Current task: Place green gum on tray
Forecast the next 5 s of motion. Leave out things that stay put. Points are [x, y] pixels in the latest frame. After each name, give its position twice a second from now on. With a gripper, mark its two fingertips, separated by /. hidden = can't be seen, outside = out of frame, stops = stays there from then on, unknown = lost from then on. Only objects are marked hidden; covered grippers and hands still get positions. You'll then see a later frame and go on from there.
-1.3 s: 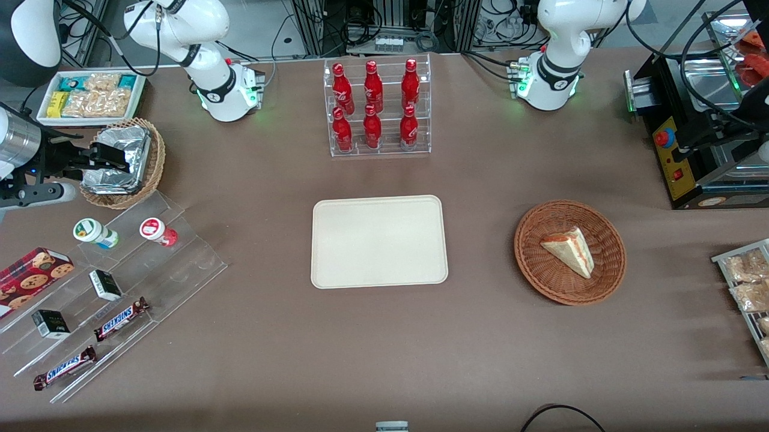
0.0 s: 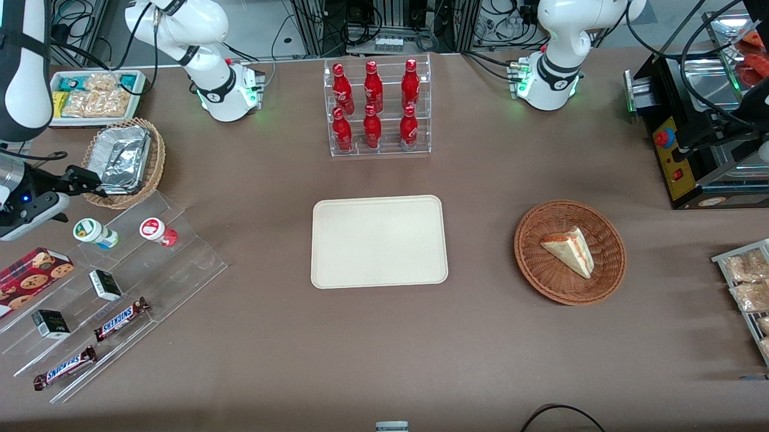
green-lidded gum bottle: [95, 233] [95, 233] [95, 233] [95, 233] [95, 233] [95, 233] [128, 223] [217, 215] [302, 209] [351, 218] hidden
gripper: [68, 218]/[104, 195] [57, 237]/[90, 210] [59, 244]/[90, 216] [70, 243]/[99, 216] [78, 240]/[101, 220] [81, 239]/[99, 222] [103, 228]/[122, 211] [197, 215]/[219, 203] [288, 203]/[309, 197] [339, 214]/[360, 211] [368, 226]/[388, 225]

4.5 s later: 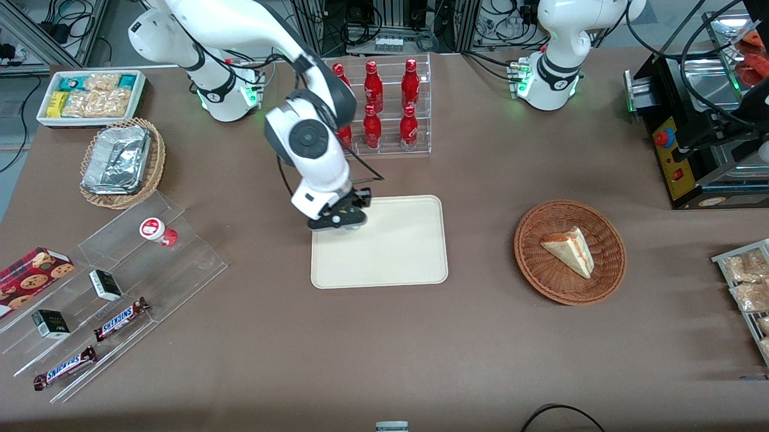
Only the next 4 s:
green-lidded gum bottle: [351, 218] hidden [377, 239] stops
gripper: [339, 214]/[360, 211] [368, 226]/[388, 225] [368, 236]/[388, 234] [362, 237]/[394, 234] [339, 226]/[373, 221] [281, 223]/[318, 212] [214, 228]/[254, 221] [149, 224]/[187, 216] [99, 187]/[139, 183]

